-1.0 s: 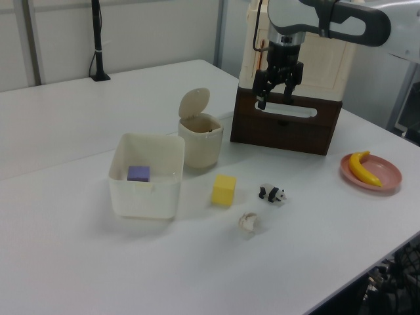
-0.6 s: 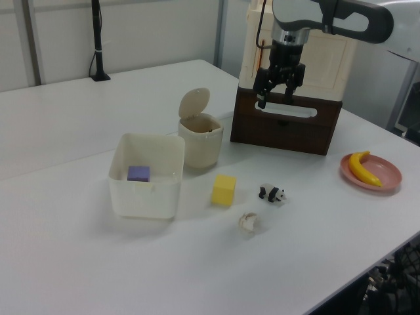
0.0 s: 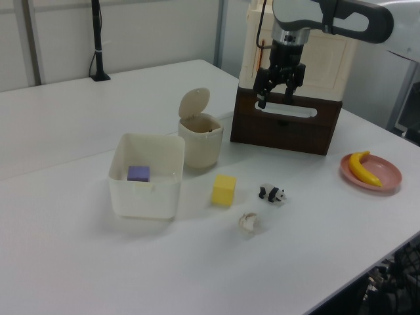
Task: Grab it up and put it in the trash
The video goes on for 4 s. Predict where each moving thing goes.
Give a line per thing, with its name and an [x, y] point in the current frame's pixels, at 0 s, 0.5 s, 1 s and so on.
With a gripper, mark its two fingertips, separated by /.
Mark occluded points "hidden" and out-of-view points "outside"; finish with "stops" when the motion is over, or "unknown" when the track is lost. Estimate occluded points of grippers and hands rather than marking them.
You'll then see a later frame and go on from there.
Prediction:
crumpled white paper ball: [249, 222] [249, 222] [249, 222] [249, 222] [249, 222] [247, 215] [235, 155] [222, 111] [214, 108]
gripper: [286, 102]/[262, 107] [285, 108]/[262, 113] [280, 135]/[257, 143] [277, 168]/[256, 178] [265, 205]/[247, 217] [252, 220]/[244, 227] [236, 165]/[232, 167] [222, 109]/[219, 111] [216, 107]/[202, 112]

